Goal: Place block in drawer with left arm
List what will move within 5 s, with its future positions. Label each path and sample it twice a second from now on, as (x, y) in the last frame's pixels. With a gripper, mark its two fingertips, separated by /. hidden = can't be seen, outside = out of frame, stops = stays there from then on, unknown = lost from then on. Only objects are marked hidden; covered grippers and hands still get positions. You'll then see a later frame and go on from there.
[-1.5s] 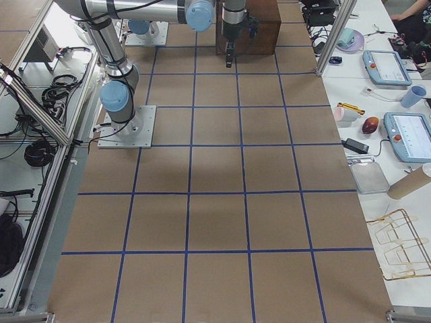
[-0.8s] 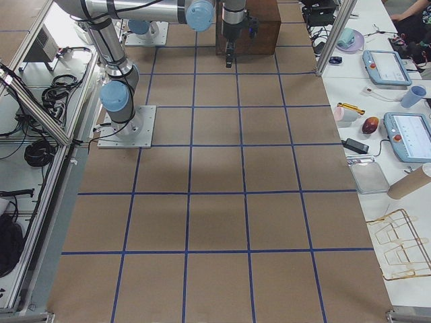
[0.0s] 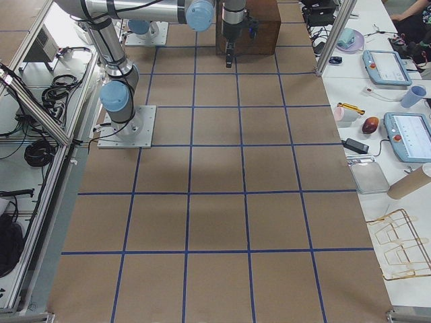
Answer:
robot's left gripper: outside outside outside outside outside outside outside (238, 3)/(240, 5) stops

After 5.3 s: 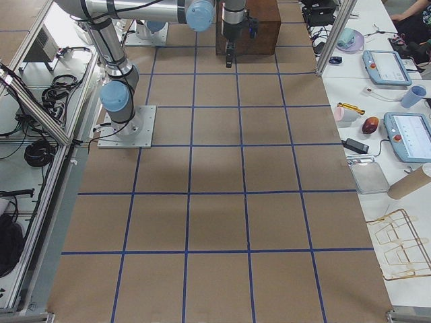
robot's left gripper: (237, 3)/(238, 5) (236, 1)/(237, 3) outside/(238, 1) outside/(236, 0) outside outside outside outside outside outside outside

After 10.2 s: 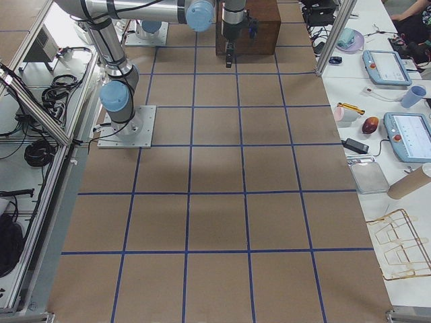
robot's left gripper: outside outside outside/(235, 3) outside/(236, 3) outside outside outside outside outside outside outside

